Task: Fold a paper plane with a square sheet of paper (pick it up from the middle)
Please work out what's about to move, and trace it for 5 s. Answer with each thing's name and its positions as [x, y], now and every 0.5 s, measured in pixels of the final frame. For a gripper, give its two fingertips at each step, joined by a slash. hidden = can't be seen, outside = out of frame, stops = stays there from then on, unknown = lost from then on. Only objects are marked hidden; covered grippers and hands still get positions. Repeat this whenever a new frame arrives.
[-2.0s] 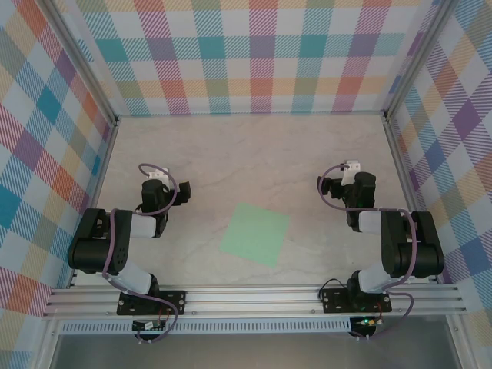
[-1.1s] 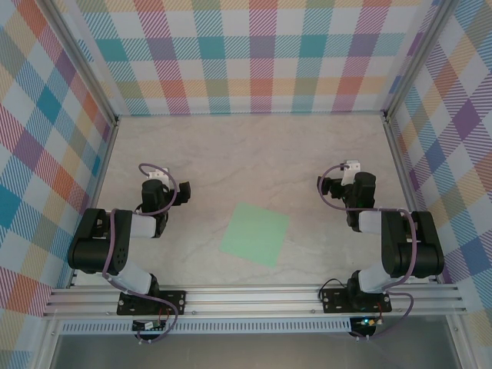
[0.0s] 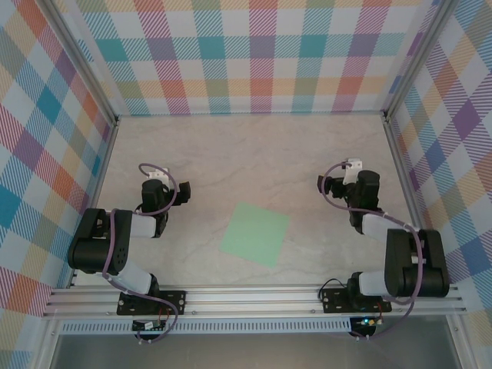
green square paper sheet: [255, 234] [255, 234] [255, 234] [255, 234] [254, 231] [252, 226] [248, 218] stops
robot's left gripper: [159, 184]/[184, 183] [159, 184]/[184, 183] [148, 178]/[175, 173] [157, 194]/[179, 181] [177, 218]/[197, 205] [177, 225]/[196, 212] [180, 228]/[200, 216] [175, 228]/[196, 216] stops
robot's right gripper: [322, 175]/[347, 173] [327, 176]/[350, 182] [313, 190]/[330, 199] [276, 201]/[292, 204] [259, 237]/[276, 239] [256, 225]/[273, 224] [252, 211]/[270, 206] [241, 212]/[262, 210] [236, 213]/[261, 209] [233, 221]/[257, 215] [238, 225]/[263, 218]

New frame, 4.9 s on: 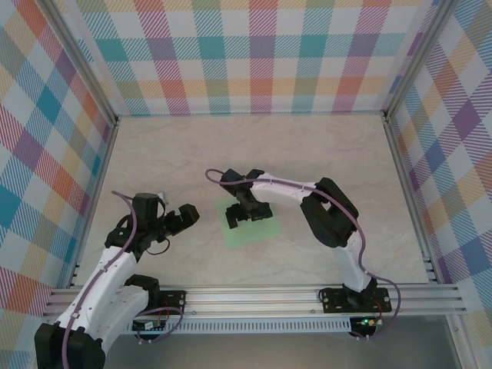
robot's left gripper: [175, 226]/[196, 214] [176, 227]/[197, 215] [176, 227]/[197, 215] [176, 227]/[197, 215] [177, 227]/[198, 215] [177, 228]/[198, 216] [185, 229]/[205, 217] stops

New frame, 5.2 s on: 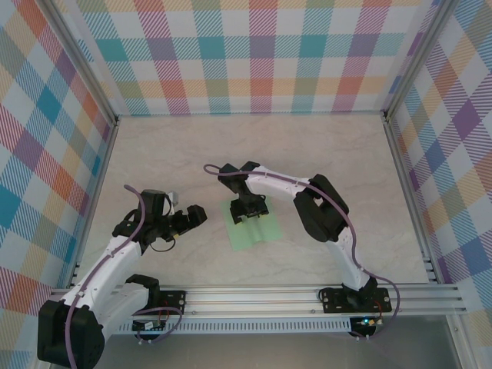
green square paper sheet: [251, 220] [248, 218] [249, 214] [257, 218] [258, 217] [262, 220] stops
robot's left gripper: [185, 228]/[205, 217] [185, 226]/[205, 215] [189, 224]/[209, 213] [208, 224]/[229, 216] [219, 217]/[236, 211] [225, 217]/[240, 212] [231, 215]/[245, 211] [233, 214]/[247, 211] stops
robot's right gripper: [242, 222]/[258, 217] [243, 215]/[253, 212] [245, 209]/[255, 210] [256, 215]/[270, 219] [264, 214]/[277, 217] [269, 217]/[282, 219] [274, 219]/[286, 221] [275, 221]/[287, 223] [273, 220]/[287, 222] stops

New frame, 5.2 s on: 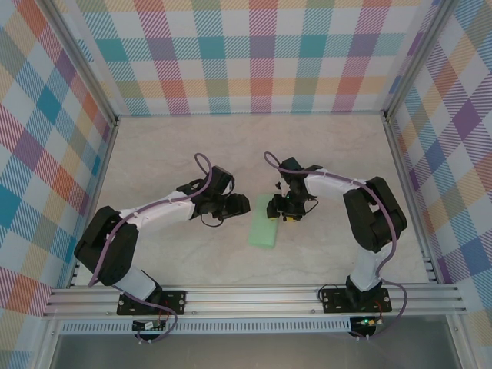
robot's left gripper: [236, 213]/[248, 209] [237, 213]/[248, 210] [237, 212]/[249, 209] [241, 211]/[249, 208] [255, 214]/[255, 214] [255, 217]/[255, 217] stops
robot's right gripper: [271, 219]/[283, 220] [271, 219]/[284, 220] [272, 220]/[284, 220] [272, 220]/[285, 221] [272, 220]/[285, 220] [272, 220]/[285, 220] [271, 215]/[287, 216] [269, 213]/[273, 214] [271, 225]/[275, 226] [271, 221]/[275, 223] [272, 232]/[276, 234]

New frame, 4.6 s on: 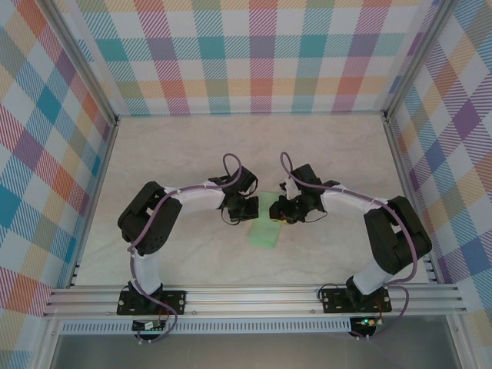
robot's right gripper: [269, 218]/[274, 220] [272, 232]/[277, 234] [271, 228]/[275, 230] [270, 233]/[274, 236] [268, 239]/[273, 241] [269, 239]/[274, 241] [271, 245]/[276, 247] [268, 224]/[273, 225] [269, 215]/[274, 217] [270, 216]/[274, 219] [269, 207]/[274, 209]

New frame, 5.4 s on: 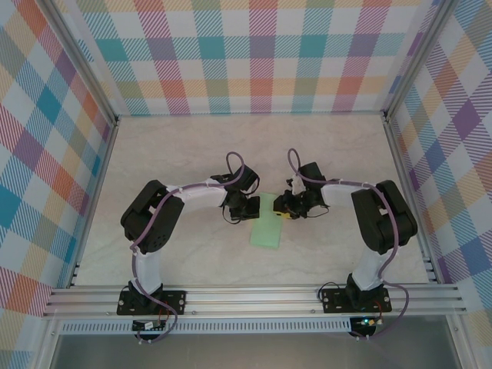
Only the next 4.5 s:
robot's right gripper: [272, 211]/[277, 213] [270, 203]/[275, 206] [269, 201]/[274, 204] [271, 202]/[275, 205] [271, 190]/[275, 192] [273, 200]/[278, 202] [274, 195]/[279, 197] stops

